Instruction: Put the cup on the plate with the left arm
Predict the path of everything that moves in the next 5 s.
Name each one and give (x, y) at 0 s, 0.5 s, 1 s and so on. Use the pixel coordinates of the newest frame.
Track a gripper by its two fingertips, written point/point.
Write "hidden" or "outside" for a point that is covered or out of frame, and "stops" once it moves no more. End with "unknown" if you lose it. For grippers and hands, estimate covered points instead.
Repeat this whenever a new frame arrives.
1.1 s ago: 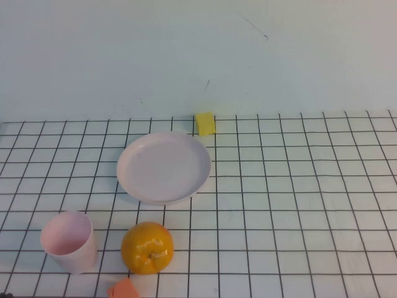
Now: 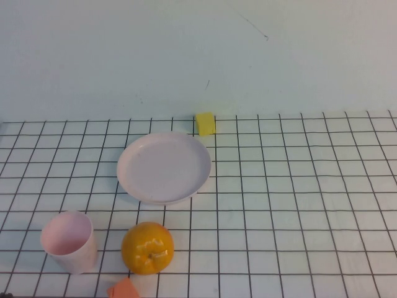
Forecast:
pink cup: (69, 242) (69, 242) (69, 242) (69, 242) (69, 242) (69, 242) (69, 242) (80, 215) (121, 158) (158, 131) (157, 140)
robot's left gripper: outside outside outside outside outside outside (25, 190)/(59, 187) (61, 191)/(66, 191) (91, 103)/(92, 103) (158, 110)/(159, 110) (147, 110)/(157, 111)

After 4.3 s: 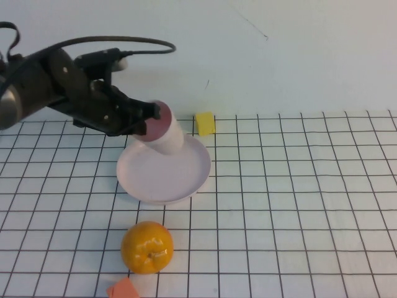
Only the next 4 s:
pink cup: (159, 128) (158, 137) (157, 145) (156, 152) stops
robot's left gripper: (144, 95)/(144, 95) (153, 111)/(154, 111) (126, 95)/(143, 98) outside outside outside (7, 167)/(7, 167) outside outside

